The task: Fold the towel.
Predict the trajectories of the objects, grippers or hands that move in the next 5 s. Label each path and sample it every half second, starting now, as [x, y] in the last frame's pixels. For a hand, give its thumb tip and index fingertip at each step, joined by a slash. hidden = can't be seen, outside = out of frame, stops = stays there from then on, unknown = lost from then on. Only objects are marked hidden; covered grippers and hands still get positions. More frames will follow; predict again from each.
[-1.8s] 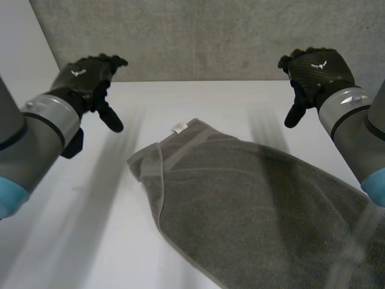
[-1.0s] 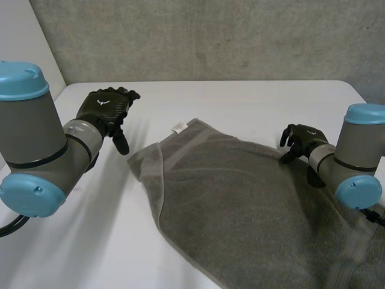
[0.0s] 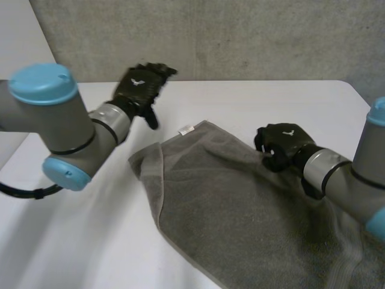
grey towel: [262, 213] [253, 220] [235, 213] [230, 210] [202, 179] [181, 155] [188, 158] [188, 158] [188, 158] [191, 158] [198, 158]
left robot hand: [155, 126]/[176, 72] [208, 171]/[223, 149] [173, 137]/[183, 119] [160, 129]/[171, 109] [147, 155]/[157, 132] [135, 173]/[147, 145] [129, 164]/[150, 128] [134, 170]/[152, 146] [136, 172]/[152, 156] [117, 165]/[134, 144] [102, 161]/[123, 135]
right robot hand: [266, 163]/[259, 149] [244, 179]/[231, 162] [254, 175]/[242, 122] [247, 173]/[241, 158] [252, 169]/[244, 154] [259, 167]/[251, 151] [274, 174]/[264, 158] [273, 178]/[263, 162] [274, 179]/[264, 163] [286, 173]/[276, 158] [299, 171]/[289, 155]

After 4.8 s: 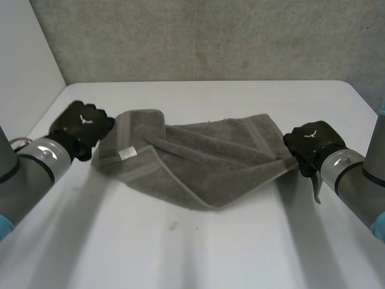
grey towel: [197, 158] [199, 159] [201, 160] [201, 160] [199, 138] [198, 133] [198, 129] [202, 133] [209, 143] [210, 171] [210, 172]
left robot hand: [88, 157]/[110, 127] [123, 168]/[143, 146] [158, 179]/[175, 164] [150, 174]/[163, 162] [76, 146]/[93, 125] [92, 146]/[106, 126] [109, 146]/[119, 128] [113, 153]/[121, 136] [109, 163]/[115, 149] [83, 209]/[96, 190] [86, 188]/[101, 160]
right robot hand: [301, 167]/[291, 152] [295, 175]/[285, 160] [289, 183]/[279, 167] [291, 180]/[280, 164] [321, 123]/[307, 107] [302, 131]/[290, 116] [284, 139]/[274, 124] [287, 158]/[280, 144] [304, 183]/[302, 172] [341, 198]/[327, 182] [339, 184]/[323, 158]

